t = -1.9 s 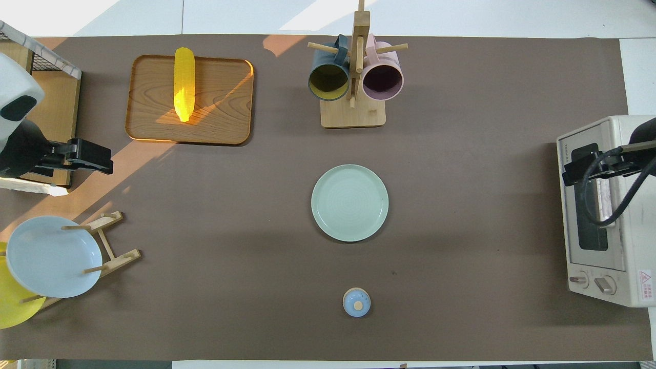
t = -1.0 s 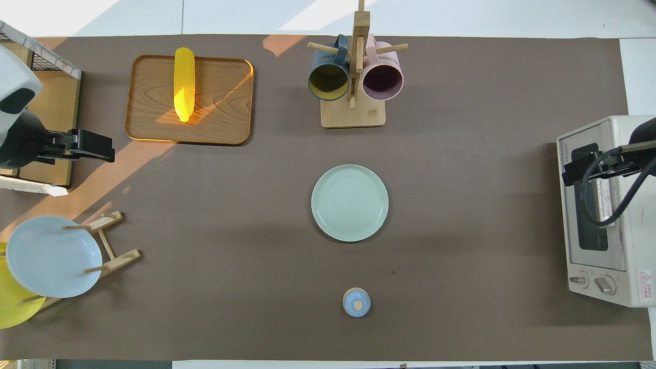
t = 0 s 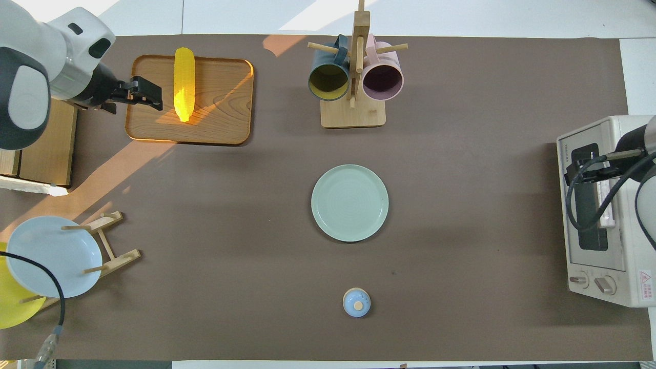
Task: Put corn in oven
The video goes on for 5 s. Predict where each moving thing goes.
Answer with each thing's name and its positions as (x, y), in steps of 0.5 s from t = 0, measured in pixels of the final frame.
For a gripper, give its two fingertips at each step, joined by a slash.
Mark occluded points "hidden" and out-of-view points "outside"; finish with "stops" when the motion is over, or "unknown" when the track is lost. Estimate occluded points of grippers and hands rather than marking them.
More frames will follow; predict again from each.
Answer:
yellow corn cob: (184, 84) (184, 84) (184, 84) (184, 84) (184, 85) (185, 90) (219, 126) (293, 183) (339, 201) (350, 203) (350, 203)
oven door with glass window: (591, 196) (591, 196) (591, 196) (590, 196) (562, 198) (540, 200) (534, 201) stops
robot's left gripper: (156, 103)/(113, 107) (193, 78)/(157, 78) (191, 76)/(156, 71) (200, 82)/(166, 76) (191, 82)/(172, 78) (188, 79)/(168, 78) (229, 121)/(206, 122) (309, 176)/(287, 176) (354, 196)/(334, 197) (358, 193)/(334, 194) (303, 162)/(262, 164)
robot's right gripper: (593, 176)/(568, 180) (590, 188)/(590, 188) (608, 195)/(607, 195) (606, 195)/(606, 195) (535, 198)/(535, 198) (506, 200)/(506, 200) (496, 202)/(495, 202) (489, 209)/(488, 209) (501, 189)/(477, 185) (499, 185)/(459, 181) (480, 187)/(440, 182)

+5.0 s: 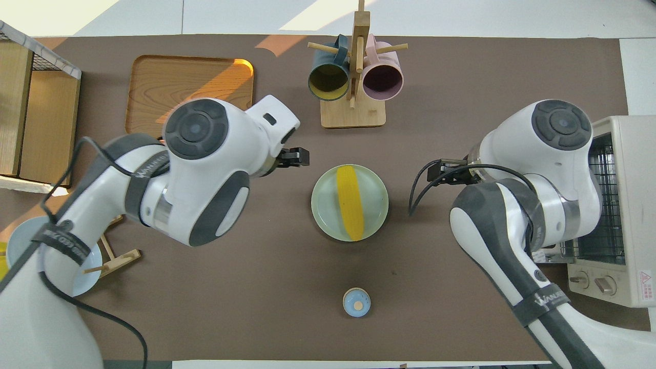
yellow corn cob: (350, 203) (350, 203) hidden hidden (355, 206) (391, 200) hidden hidden hidden hidden (593, 197)
pale green plate: (350, 203) (350, 203) (350, 203) (350, 204) (353, 210) (386, 197) (461, 189) (550, 191) (589, 197) stops
robot's left gripper: (296, 159)/(255, 161) (186, 118)/(140, 122) (138, 149)/(84, 152) (146, 169)/(94, 168) (144, 167)/(91, 165) (140, 166)/(88, 164) (136, 166)/(83, 164) stops
robot's right gripper: (478, 187)/(438, 182) (395, 192)/(354, 185) (335, 194)/(299, 186) (331, 204)/(308, 200) (319, 206)/(317, 206) (345, 192)/(345, 192) (414, 183)/(413, 183) (505, 184)/(504, 185) (542, 192)/(541, 192) (553, 198)/(542, 199) (533, 184)/(519, 185)

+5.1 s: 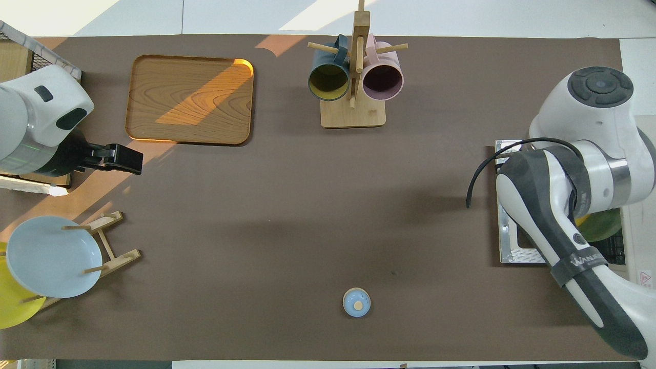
oven door with glass window: (533, 201) (533, 201) (533, 201) (534, 201) (542, 200) (575, 197) (591, 196) stops
robot's right gripper: (520, 181)/(513, 182) (486, 196)/(485, 196) (485, 201)/(484, 201) (493, 200)/(493, 200) (510, 198)/(510, 198) (588, 197)/(588, 197) (619, 193)/(602, 196) (623, 181)/(569, 191) (631, 158)/(575, 167) (619, 163)/(563, 172) (630, 164)/(573, 172)

